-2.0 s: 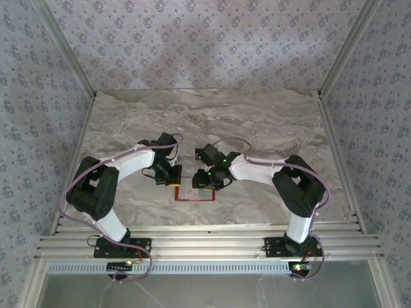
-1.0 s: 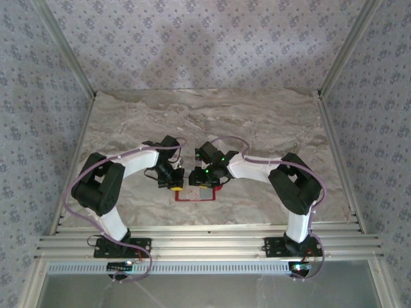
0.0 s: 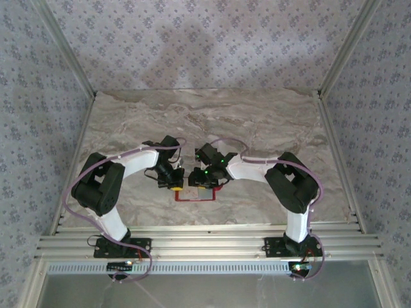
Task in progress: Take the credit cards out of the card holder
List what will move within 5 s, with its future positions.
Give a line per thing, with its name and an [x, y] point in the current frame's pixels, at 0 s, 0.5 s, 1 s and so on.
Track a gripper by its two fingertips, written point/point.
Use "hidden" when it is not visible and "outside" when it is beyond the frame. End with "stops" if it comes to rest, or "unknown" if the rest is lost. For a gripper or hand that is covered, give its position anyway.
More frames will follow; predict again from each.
robot's right gripper: [191, 185]/[198, 186] [192, 186]/[194, 186] [196, 184]/[197, 185] stops

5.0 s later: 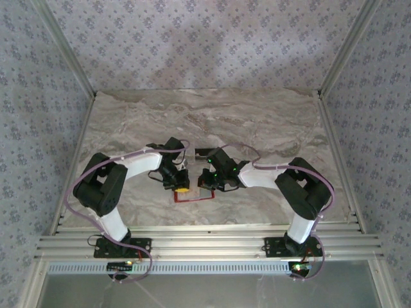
pale pink credit card: [193, 189] [193, 189] [193, 189] [194, 188] [199, 187] [198, 187] [209, 180] [207, 163] [205, 147] stops
robot's left gripper: [185, 190]/[187, 190] [186, 191]/[187, 191] [185, 191]/[185, 191] [184, 191]/[184, 191] [183, 191]/[183, 191] [183, 191]/[183, 191] [181, 191]/[182, 191] [179, 183]/[180, 183] [168, 185]/[170, 184] stops
robot's right gripper: [199, 185]/[199, 185] [198, 186]/[200, 187] [200, 187]/[201, 188] [201, 187]/[201, 187] [205, 185]/[206, 186] [200, 185]/[201, 186] [210, 180]/[210, 180] [214, 163]/[214, 163] [211, 147]/[211, 147] [206, 140]/[206, 140] [207, 147]/[207, 147]

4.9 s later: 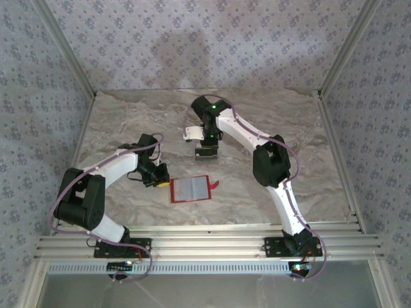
robot's left gripper: [166, 184]/[168, 183] [166, 184]/[168, 184] [167, 184]/[169, 184] [171, 188]/[171, 188] [174, 184]/[174, 184] [171, 183]/[172, 183] [173, 186]/[173, 186] [178, 189]/[179, 189] stops
robot's right gripper: [207, 146]/[207, 146] [208, 150]/[208, 145] [210, 139]/[210, 134] [211, 137]/[213, 131] [201, 151]/[205, 149] [179, 178]/[184, 178] [179, 189]/[184, 189] [185, 192]/[188, 192] [188, 192]/[198, 192] [200, 191]/[211, 191] [214, 189]/[225, 188]

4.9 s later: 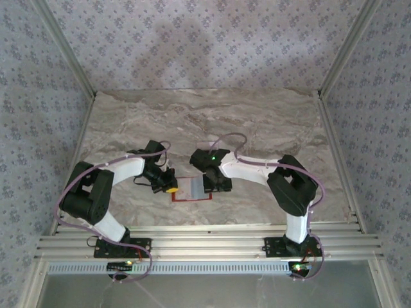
red card holder: [192, 189] [192, 189] [193, 189] [195, 189] [195, 189] [195, 189] [195, 189] [196, 189] [200, 189] stops
pale pink credit card: [184, 189] [184, 189] [184, 189] [187, 189] [187, 189] [187, 189] [187, 189] [188, 189] [192, 189] stops
robot's right gripper: [212, 190]/[223, 189] [207, 184]/[217, 184] [186, 186]/[195, 187] [194, 187]/[203, 188] [194, 185]/[198, 185] [204, 188]/[213, 189] [199, 188]/[206, 190] [193, 191]/[198, 192] [209, 188]/[216, 189] [200, 179]/[206, 179] [191, 183]/[197, 184]

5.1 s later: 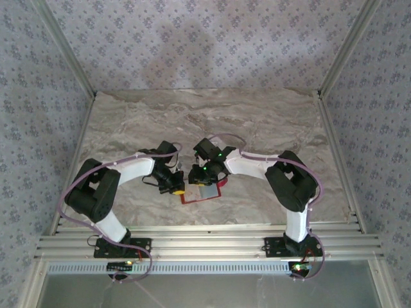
pale pink credit card: [193, 189] [193, 189] [193, 189] [191, 189] [191, 189] [191, 189] [193, 189] [202, 182] [209, 164] [207, 144] [207, 143]
robot's left gripper: [183, 192]/[183, 192] [183, 192]/[183, 192] [178, 192]/[178, 191] [182, 186]/[182, 186] [182, 191]/[182, 191] [181, 192]/[182, 191] [181, 192]/[182, 192] [181, 191]/[181, 191] [178, 188]/[178, 188] [170, 187]/[170, 186] [168, 191]/[169, 190]
robot's right gripper: [192, 183]/[197, 184] [194, 184]/[199, 185] [196, 184]/[202, 185] [194, 184]/[199, 185] [194, 185]/[199, 186] [193, 186]/[197, 187] [198, 185]/[199, 186] [205, 182]/[205, 182] [211, 159]/[211, 159] [210, 141]/[210, 141] [206, 137]/[206, 137]

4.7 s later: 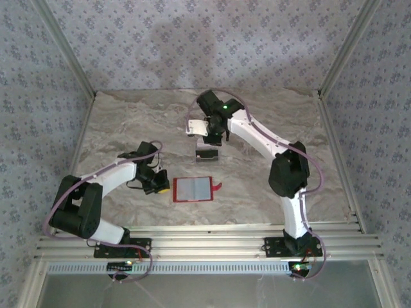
robot's left gripper: [168, 190]/[168, 189] [168, 191]/[169, 190] [168, 191]/[169, 190] [169, 190]/[169, 189] [173, 190]/[174, 190] stops
robot's right gripper: [208, 139]/[208, 139] [208, 139]/[208, 139] [208, 146]/[208, 144] [208, 137]/[208, 131] [205, 143]/[208, 139] [201, 162]/[205, 161] [182, 185]/[185, 185] [180, 187]/[183, 187] [185, 186]/[194, 186] [196, 188]/[209, 186] [207, 185]/[217, 184]

